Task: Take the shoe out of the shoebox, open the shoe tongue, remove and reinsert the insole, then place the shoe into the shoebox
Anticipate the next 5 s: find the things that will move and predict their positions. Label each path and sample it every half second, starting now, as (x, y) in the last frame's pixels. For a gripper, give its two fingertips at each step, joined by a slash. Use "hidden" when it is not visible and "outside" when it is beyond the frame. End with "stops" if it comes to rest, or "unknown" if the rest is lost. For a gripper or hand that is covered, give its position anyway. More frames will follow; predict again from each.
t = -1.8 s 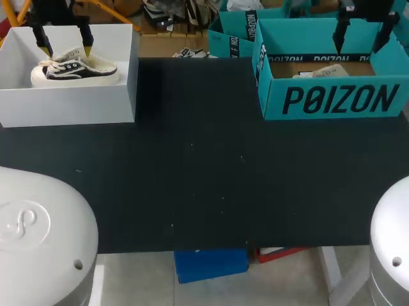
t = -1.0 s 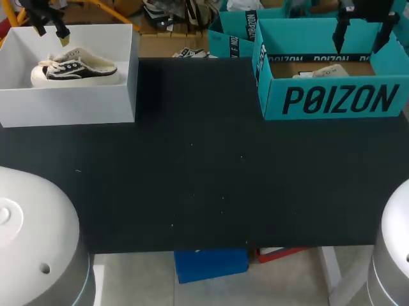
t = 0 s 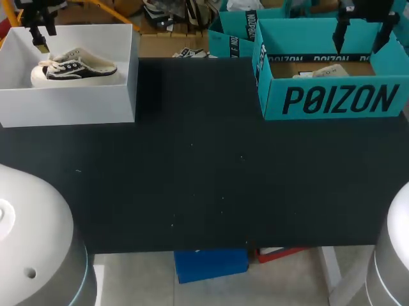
black and white canvas shoe: (75, 71) (75, 71) (75, 71) (75, 71) (75, 71) (75, 71) (74, 64) (71, 51) (77, 39) (101, 47) (125, 69)
robot's left gripper: (53, 36)/(46, 52) (62, 46)/(58, 54) (69, 57)/(64, 66) (73, 69)/(69, 77) (78, 79)/(75, 86) (78, 82)/(78, 83) (78, 75)/(78, 76) (73, 57)/(73, 58) (78, 42)/(78, 42) (108, 49)/(108, 50) (147, 88)/(148, 89)

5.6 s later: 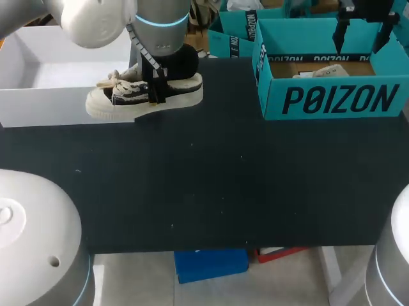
black and white canvas shoe: (145, 95) (151, 111) (162, 130) (168, 140) (173, 148) (174, 151) stops
robot's left gripper: (154, 101)/(155, 103) (157, 119)/(157, 120) (169, 139)/(169, 140) (178, 151)/(178, 152) (181, 161)/(181, 162) (182, 141)/(182, 160) (160, 114)/(164, 138) (126, 110)/(126, 133) (112, 112)/(111, 133) (111, 113)/(110, 134) (109, 110)/(103, 134)

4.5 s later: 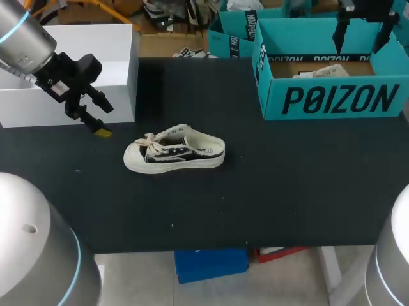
robot's left gripper: (111, 113)/(110, 134) (109, 110)/(103, 134) (101, 115)/(93, 140) stops
robot's right gripper: (339, 52)/(371, 52) (339, 52)/(371, 52) (339, 52)/(372, 52) (317, 39)/(347, 31) (297, 63)/(317, 45) (307, 67)/(311, 44) (323, 107)/(313, 80) (316, 130)/(305, 100) (289, 151)/(282, 121) (273, 151)/(265, 122) (268, 150)/(263, 121)

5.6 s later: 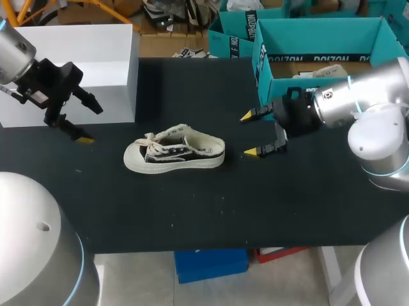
robot's left gripper: (101, 116)/(93, 141) (101, 116)/(93, 141) (101, 116)/(93, 141) (101, 116)/(93, 141) (101, 116)/(93, 141) (101, 116)/(93, 141) (101, 116)/(93, 141) (108, 113)/(105, 137) (127, 109)/(141, 128) (138, 107)/(151, 123) (134, 117)/(159, 130)
robot's right gripper: (243, 153)/(240, 125) (226, 157)/(223, 131) (212, 163)/(209, 138) (206, 167)/(204, 143) (206, 167)/(204, 142) stops

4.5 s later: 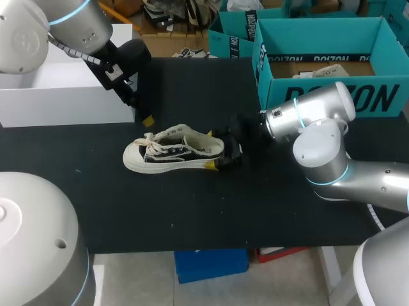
robot's left gripper: (138, 107)/(151, 123) (134, 117)/(159, 130) (136, 122)/(169, 128) (138, 124)/(172, 126) (151, 123)/(184, 128) (157, 130)/(189, 136) (161, 137)/(191, 145) (166, 140)/(189, 147) (171, 144)/(173, 145) (170, 134)/(170, 134) (159, 128)/(159, 128)

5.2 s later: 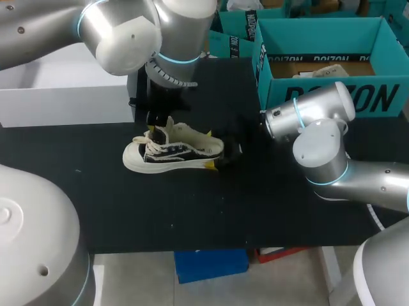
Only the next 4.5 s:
robot's left gripper: (153, 130)/(153, 130) (144, 134)/(145, 134) (137, 137)/(137, 137) (131, 135)/(147, 136) (140, 115)/(168, 124) (167, 116)/(171, 119) (172, 117)/(172, 117) (172, 119)/(172, 119) (175, 126)/(175, 126) (180, 134)/(180, 134)

